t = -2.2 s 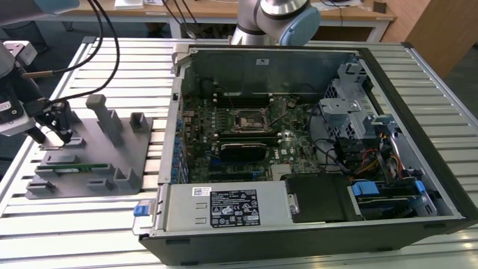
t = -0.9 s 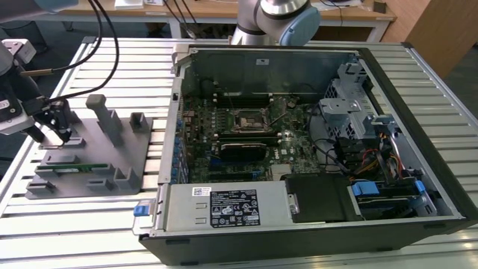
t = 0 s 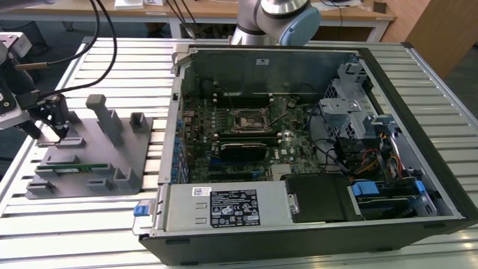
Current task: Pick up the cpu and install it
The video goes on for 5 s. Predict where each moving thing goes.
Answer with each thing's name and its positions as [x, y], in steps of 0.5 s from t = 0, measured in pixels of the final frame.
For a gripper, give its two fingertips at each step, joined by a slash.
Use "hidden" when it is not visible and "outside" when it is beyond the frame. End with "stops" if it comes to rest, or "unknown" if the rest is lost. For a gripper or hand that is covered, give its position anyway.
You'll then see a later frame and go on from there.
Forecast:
silver square CPU: [49, 135] [47, 133] [46, 132] [45, 131] [44, 130] [43, 129] [43, 129] [42, 128] stops
gripper: [69, 140]/[48, 141] [68, 138]/[46, 139] [67, 137]/[45, 138] [66, 136]/[44, 137] [65, 135]/[43, 136] [65, 135]/[43, 136] [64, 134]/[42, 135] [63, 133]/[41, 134] stops

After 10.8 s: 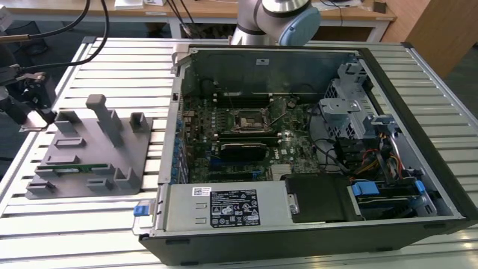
silver square CPU: [35, 121] [35, 120] [34, 120] [33, 119] [33, 119] [32, 118] [31, 118] [30, 117] [29, 116] stops
gripper: [58, 126]/[35, 127] [58, 126]/[34, 127] [57, 125]/[34, 126] [57, 125]/[33, 126] [56, 124]/[33, 125] [56, 123]/[32, 125] [55, 123]/[32, 124] [55, 123]/[32, 124] [54, 122]/[31, 123] [53, 121]/[30, 122] [52, 119]/[28, 120]

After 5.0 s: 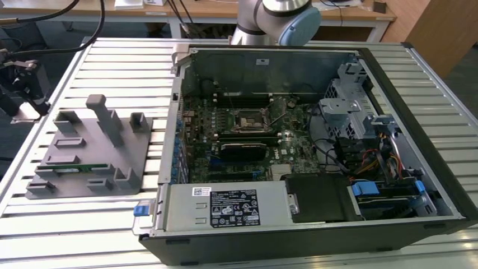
silver square CPU: [27, 113] [25, 112] [24, 111] [22, 109] [21, 107] [18, 105] [16, 103] [13, 101] [9, 96] [3, 90] hidden
gripper: [52, 119]/[28, 120] [51, 117]/[27, 118] [50, 116]/[26, 117] [49, 115]/[24, 116] [47, 113]/[23, 114] [46, 112]/[21, 113] [44, 109]/[19, 110] [42, 107]/[17, 108] [39, 104]/[14, 105] [35, 98]/[9, 99] [29, 90]/[2, 91]

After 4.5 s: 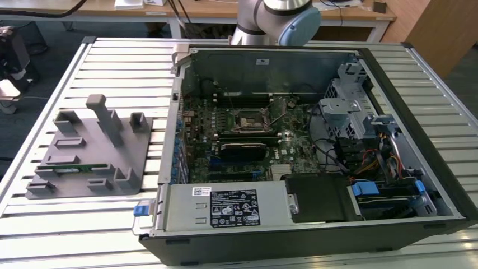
silver square CPU: [3, 90] hidden hidden hidden hidden hidden [1, 66] [5, 66] [9, 66] [13, 66] [16, 66]
gripper: [35, 98]/[9, 99] [29, 90]/[2, 91] [17, 76]/outside [19, 76]/outside [24, 76]/outside [30, 76]/[1, 76] [33, 75]/[5, 76] [37, 75]/[8, 76] [40, 75]/[11, 76] [43, 75]/[15, 76] [47, 75]/[18, 76]

